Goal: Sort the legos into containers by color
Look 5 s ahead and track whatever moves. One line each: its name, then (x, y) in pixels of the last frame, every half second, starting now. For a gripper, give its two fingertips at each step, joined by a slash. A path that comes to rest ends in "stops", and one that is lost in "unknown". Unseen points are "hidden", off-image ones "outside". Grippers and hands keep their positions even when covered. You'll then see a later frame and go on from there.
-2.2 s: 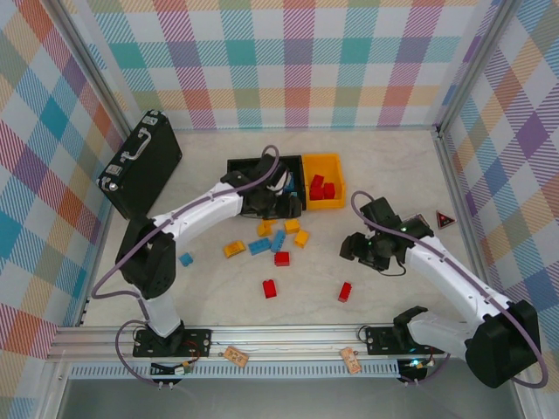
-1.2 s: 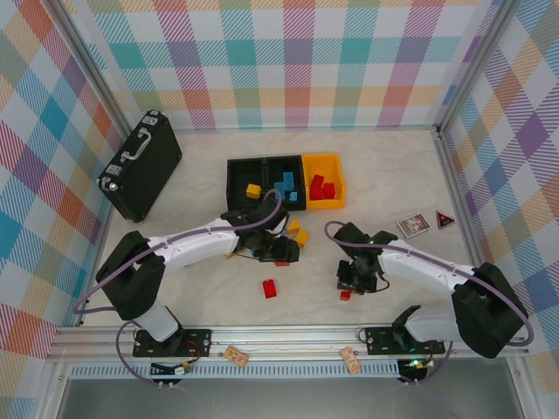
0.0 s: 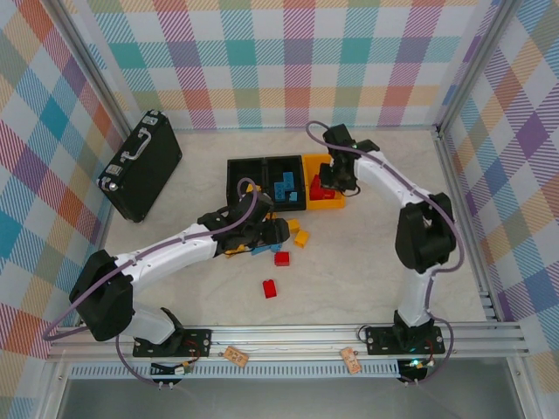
robot's left gripper: (268, 235)/(284, 231) (263, 236)/(279, 233) (258, 236)/(274, 232) (241, 235)/(260, 229) (201, 246)/(221, 236) (177, 262)/(200, 248) (177, 265)/(194, 253) (183, 260)/(189, 256) (199, 242)/(206, 238) (238, 210)/(246, 207) (270, 189)/(278, 187)
robot's right gripper: (327, 186)/(332, 187) (326, 168)/(331, 168) (326, 171)/(335, 171) (325, 166)/(336, 166) (310, 198)/(323, 199) (280, 235)/(295, 233) (277, 236)/(291, 235) (276, 237)/(291, 236) (280, 234)/(294, 234) (302, 228)/(318, 230) (309, 233)/(325, 236)

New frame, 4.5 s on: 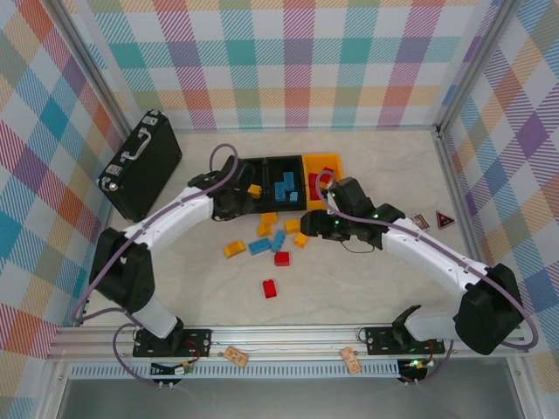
robot's left gripper: (238, 210)/(245, 207) (270, 190)/(278, 188) (282, 177)/(290, 176) (281, 178)/(296, 176) (274, 190)/(291, 187) (236, 226)/(258, 221) (217, 247)/(242, 239) (220, 249)/(244, 241) (221, 250)/(240, 243) (220, 251)/(241, 243) (221, 257)/(242, 248)
robot's right gripper: (302, 228)/(318, 230) (309, 233)/(325, 236) (311, 234)/(326, 237) (312, 234)/(327, 238) (312, 233)/(328, 236) (298, 244)/(313, 244) (283, 253)/(299, 251) stops

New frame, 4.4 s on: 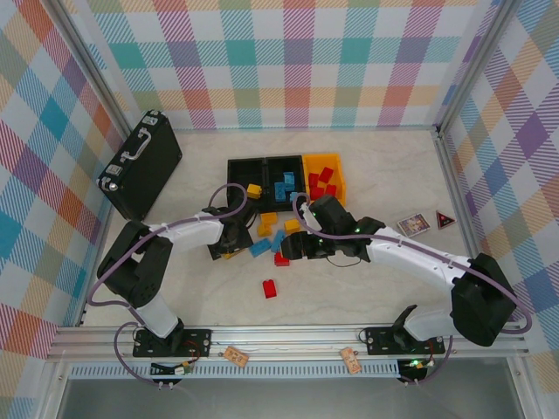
long yellow lego brick: (232, 251) hidden hidden hidden hidden hidden (250, 182) (246, 181) stops
robot's left gripper: (220, 251)/(241, 243) (221, 254)/(242, 245) (225, 255)/(241, 249) (227, 241)/(244, 236) (230, 199)/(247, 195) (239, 176)/(254, 172) (238, 178)/(255, 174) (236, 182)/(257, 176) (242, 198)/(264, 193) (232, 231)/(254, 226) (226, 242)/(248, 236)
robot's right gripper: (282, 252)/(298, 251) (282, 251)/(298, 250) (285, 250)/(300, 249) (287, 248)/(303, 247) (290, 246)/(305, 245) (292, 244)/(308, 242) (292, 244)/(309, 243) (293, 244)/(309, 243) (303, 239)/(321, 241) (295, 235)/(316, 238) (292, 236)/(311, 239)

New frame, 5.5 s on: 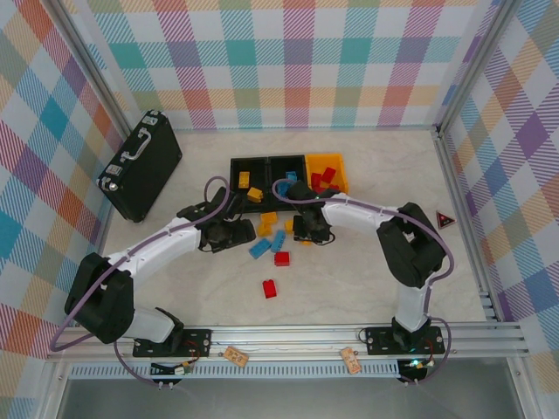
small yellow lego brick: (306, 238) hidden hidden (244, 195) (244, 197) (243, 197) hidden hidden hidden hidden (243, 197)
robot's left gripper: (227, 243)/(249, 236) (211, 259)/(231, 249) (204, 267)/(224, 255) (205, 269)/(224, 257) (210, 266)/(230, 255) (227, 249)/(247, 239) (245, 237)/(266, 228) (255, 235)/(274, 230) (258, 234)/(267, 232) (257, 217)/(266, 216) (251, 182)/(258, 181)
robot's right gripper: (301, 238)/(310, 239) (286, 211)/(295, 212) (248, 193)/(256, 193) (237, 193)/(249, 193) (245, 197)/(259, 196) (281, 223)/(296, 222) (306, 247)/(324, 247) (311, 253)/(330, 254) (310, 251)/(328, 253) (305, 246)/(323, 248) (300, 237)/(317, 239)

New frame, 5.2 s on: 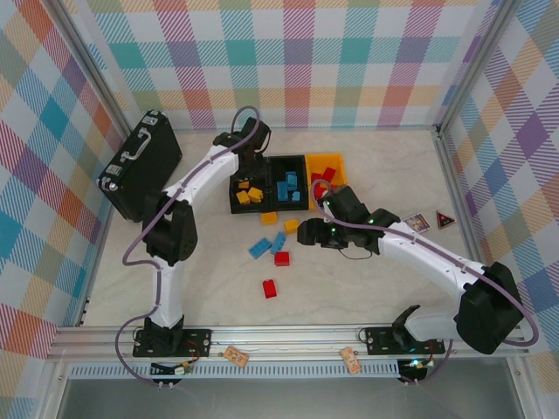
small yellow lego brick: (292, 226) (292, 226) (292, 226) (292, 226) (292, 226) (292, 226) (291, 225) (290, 217) (277, 201) (263, 185) (257, 181)
robot's left gripper: (248, 176)/(255, 175) (244, 181)/(258, 178) (243, 187)/(260, 184) (253, 204)/(271, 201) (274, 218)/(295, 216) (281, 222)/(301, 220) (285, 223)/(296, 222) (284, 214)/(296, 213) (260, 191)/(271, 189) (248, 169)/(259, 166) (246, 175)/(259, 172)
robot's right gripper: (300, 237)/(317, 239) (301, 237)/(318, 239) (302, 236)/(320, 238) (310, 237)/(328, 239) (325, 242)/(345, 246) (328, 245)/(347, 249) (329, 245)/(348, 250) (325, 247)/(343, 251) (312, 230)/(330, 234) stops

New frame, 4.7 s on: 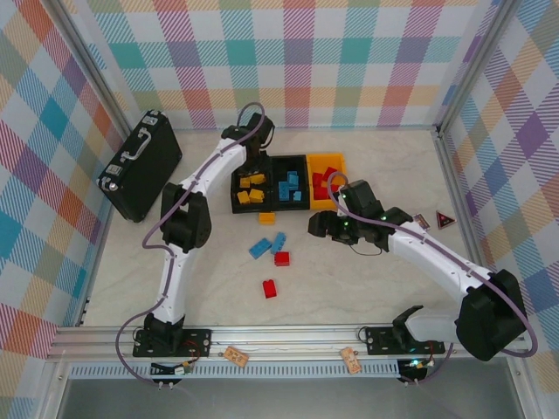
robot's left gripper: (249, 173)/(259, 170) (244, 175)/(260, 172) (243, 183)/(260, 179) (254, 214)/(276, 212) (254, 221)/(277, 220) (255, 219)/(278, 219) (259, 219)/(275, 219) (259, 220)/(271, 220) (251, 209)/(264, 209) (243, 176)/(255, 174) (245, 179)/(257, 176)

